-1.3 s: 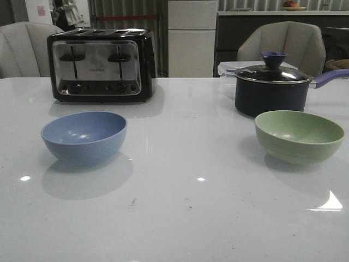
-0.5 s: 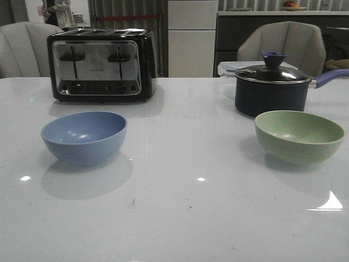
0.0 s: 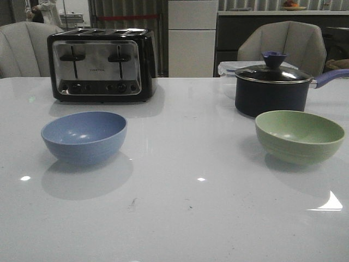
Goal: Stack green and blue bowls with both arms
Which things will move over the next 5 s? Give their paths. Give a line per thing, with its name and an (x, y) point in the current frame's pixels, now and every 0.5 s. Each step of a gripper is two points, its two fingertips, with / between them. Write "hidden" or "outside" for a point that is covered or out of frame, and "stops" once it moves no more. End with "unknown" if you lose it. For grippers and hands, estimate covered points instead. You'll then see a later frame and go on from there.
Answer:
green bowl: (300, 137) (300, 137) (300, 137) (300, 137) (300, 137) (300, 137) (297, 134) (201, 143) (190, 154) (180, 166) (176, 171)
robot's right gripper: outside outside outside outside (337, 115)/outside (318, 146)/outside (322, 136)/(334, 136) (223, 139)/(233, 137) (195, 163)/(216, 158) (218, 85)/(243, 80) (337, 103)/outside

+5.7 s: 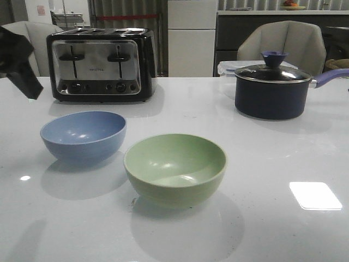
blue bowl: (84, 138) (84, 138) (86, 136) (117, 71) (137, 100) (157, 129) (176, 158) stops
robot's left gripper: outside/(33, 102) (41, 135)/(69, 140) (58, 139)/(65, 140) (87, 70)/(94, 71) (140, 95)/(147, 95) (144, 142)/(150, 143) (137, 143)/(158, 147) (79, 37)/(101, 41) outside outside outside

